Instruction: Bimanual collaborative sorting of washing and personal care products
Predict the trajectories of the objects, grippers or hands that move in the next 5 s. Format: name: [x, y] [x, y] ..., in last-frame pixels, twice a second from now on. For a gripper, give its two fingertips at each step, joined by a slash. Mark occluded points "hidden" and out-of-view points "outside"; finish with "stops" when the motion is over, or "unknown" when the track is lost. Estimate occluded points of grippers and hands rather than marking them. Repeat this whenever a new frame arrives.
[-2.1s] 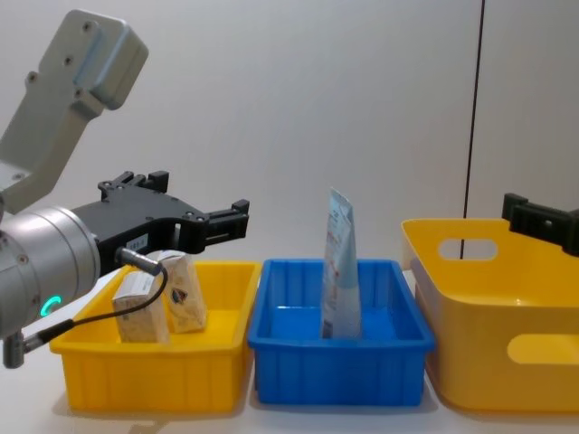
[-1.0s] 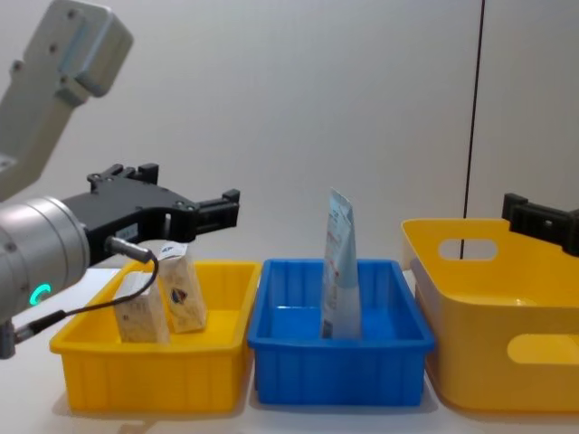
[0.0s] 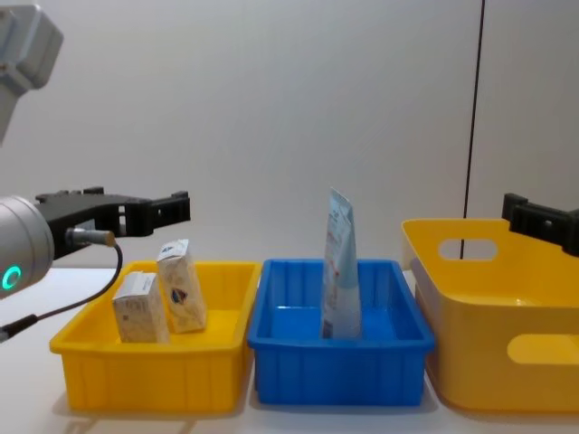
white patterned soap box: [143, 316] [143, 316] [143, 316] [143, 316] [143, 316] [143, 316] [144, 316] [146, 315] [140, 303] [132, 267] [127, 229]
left gripper: [94, 197]/[181, 205] [100, 230]/[184, 239] [92, 266]/[175, 274] [95, 280]/[176, 285] [97, 295]/[177, 297] [101, 299]/[179, 301] [110, 301]/[174, 302] [123, 302]/[162, 303] [116, 287]/[155, 287] [108, 246]/[149, 247] [101, 205]/[144, 209]

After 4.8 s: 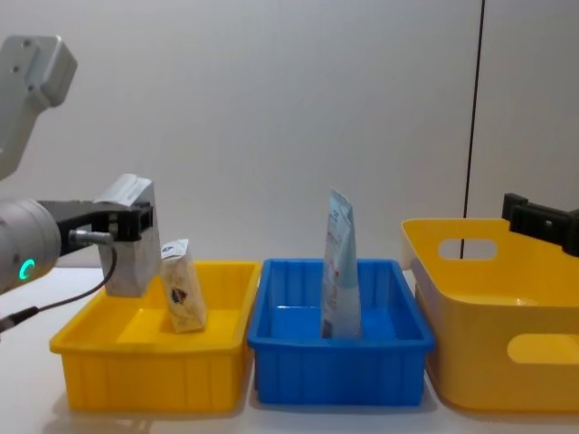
white patterned soap box: [128, 236] [127, 219] [128, 214] [128, 212] [141, 205] [154, 198] [172, 189] [215, 179] [266, 176] [312, 180] [331, 190]
left gripper: [102, 212]/[145, 215] [99, 194]/[144, 199] [99, 190]/[145, 194] [100, 188]/[145, 193] [112, 180]/[156, 185] [125, 173]/[167, 177] [143, 163]/[183, 168] [184, 149]/[221, 155] [234, 142]/[267, 151] [281, 144]/[311, 155] [305, 153]/[330, 166]
right gripper: [512, 207]/[577, 199] [512, 207]/[577, 199] [487, 200]/[567, 192] [439, 194]/[516, 187] [447, 195]/[523, 188] [456, 196]/[531, 189] [466, 197]/[540, 191] [483, 200]/[553, 192] [495, 200]/[560, 190] [502, 199]/[560, 188] [513, 199]/[564, 186]

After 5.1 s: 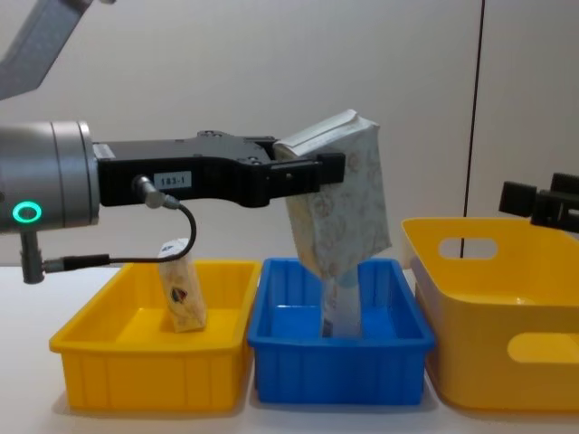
white patterned soap box: [334, 193] [330, 203] [326, 213] [323, 213] [323, 200] [327, 186] [343, 176] [359, 172] [367, 172] [376, 171] [381, 171]
left gripper: [308, 155]/[333, 168] [307, 163]/[328, 179] [306, 172]/[323, 189] [303, 170]/[318, 189] [300, 156]/[313, 176] [302, 139]/[313, 159] [313, 127]/[325, 148] [327, 124]/[340, 144] [335, 122]/[348, 143] [343, 120]/[356, 141] [347, 119]/[361, 140]
right gripper: [515, 199]/[565, 186] [514, 204]/[557, 187] [513, 209]/[550, 188] [508, 214]/[542, 190] [501, 217]/[532, 191] [493, 218]/[522, 192] [473, 210]/[499, 184] [446, 203]/[469, 174] [434, 212]/[455, 177] [421, 221]/[442, 180] [410, 225]/[431, 180]

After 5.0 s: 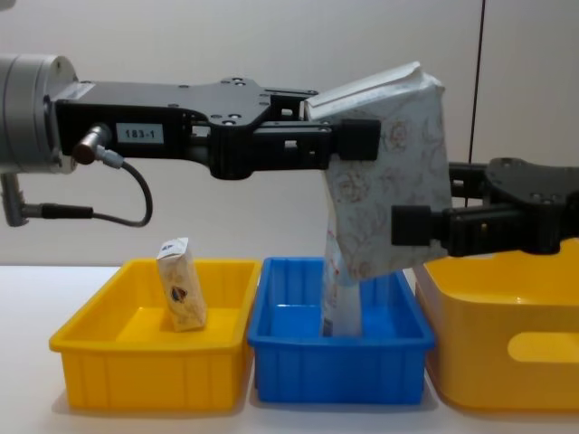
white patterned soap box: [381, 171] [383, 170] [382, 169] [381, 165] [383, 163] [422, 140] [490, 111] [540, 94] [577, 83] [577, 95] hidden
left gripper: [347, 119]/[361, 140] [348, 118]/[362, 139] [348, 118]/[362, 138] [346, 113]/[362, 142] [344, 105]/[365, 156] stops
right gripper: [410, 225]/[431, 180] [396, 219]/[418, 175] [379, 210]/[398, 181] [378, 204]/[393, 182] [378, 201]/[394, 179] [415, 180]/[429, 158] [479, 149]/[489, 129] [534, 128]/[539, 110] [577, 110]/[577, 95] outside outside

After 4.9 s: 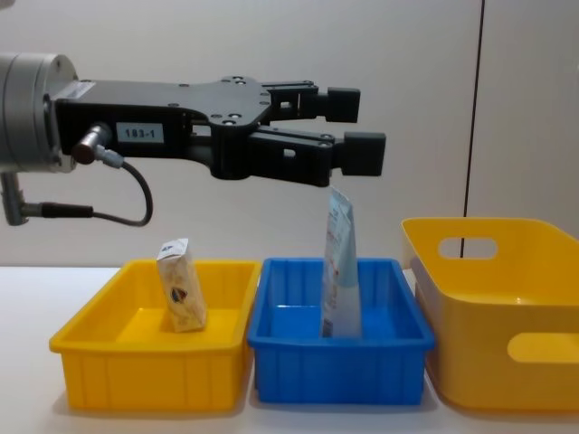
white patterned soap box: hidden hidden [556, 164] [525, 170] [516, 214] [517, 271] [507, 273] stops
right gripper: outside outside [545, 177]/[572, 173] [514, 184]/[553, 181] [497, 189]/[542, 185] [487, 177]/[548, 170] [482, 149]/[553, 144] [483, 139]/[556, 135] [488, 164]/[562, 159] [457, 190]/[531, 183] [389, 202]/[460, 194]

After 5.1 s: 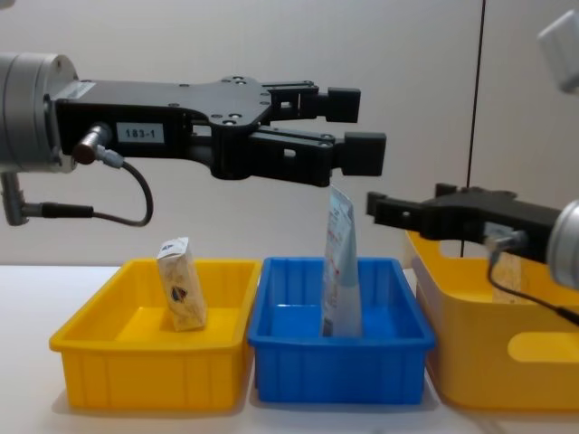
light blue and white tube: [344, 288] [344, 288] [344, 288] [344, 288] [344, 288] [344, 288] [347, 287] [359, 283] [367, 255] [375, 190] [405, 122]
right gripper: [375, 203]/[444, 195] [337, 227]/[405, 212] [331, 241]/[402, 224] [326, 243]/[397, 227] [317, 244]/[386, 228] [318, 242]/[370, 229] [334, 237]/[358, 231] [356, 226]/[369, 224] [367, 193]/[381, 190] [381, 121]/[394, 119] [417, 50]/[431, 49]

